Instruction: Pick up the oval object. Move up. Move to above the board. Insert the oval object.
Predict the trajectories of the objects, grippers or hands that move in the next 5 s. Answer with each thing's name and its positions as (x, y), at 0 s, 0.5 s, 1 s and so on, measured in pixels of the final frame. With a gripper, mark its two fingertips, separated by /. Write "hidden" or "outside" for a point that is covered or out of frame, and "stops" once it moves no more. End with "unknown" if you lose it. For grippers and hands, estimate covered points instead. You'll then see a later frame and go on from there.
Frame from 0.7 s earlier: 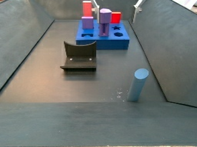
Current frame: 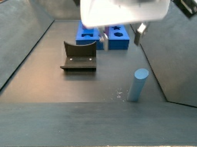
light blue oval peg: (138, 85) (138, 85) (138, 85) (138, 85) (137, 85) (135, 84) (133, 83) (136, 73) (137, 62) (139, 49) (143, 29)
gripper: (108, 49)/(134, 45) (118, 67)/(143, 58) (127, 86)/(145, 70) (125, 94)/(141, 77) (130, 89)/(138, 82) (129, 88)/(137, 81) (127, 86)/(135, 79) (129, 76)/(137, 69) (129, 65)/(138, 59) (130, 52)/(140, 46) (134, 33)/(145, 28)

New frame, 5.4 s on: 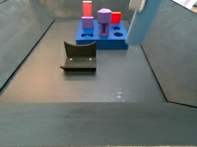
light blue oval peg: (144, 15) (146, 7) hidden hidden hidden hidden hidden hidden (98, 2) (102, 7) (103, 11)
gripper: (139, 8)/(151, 5) outside outside outside outside outside outside outside outside (98, 3)/(106, 3) (98, 9)/(106, 9)

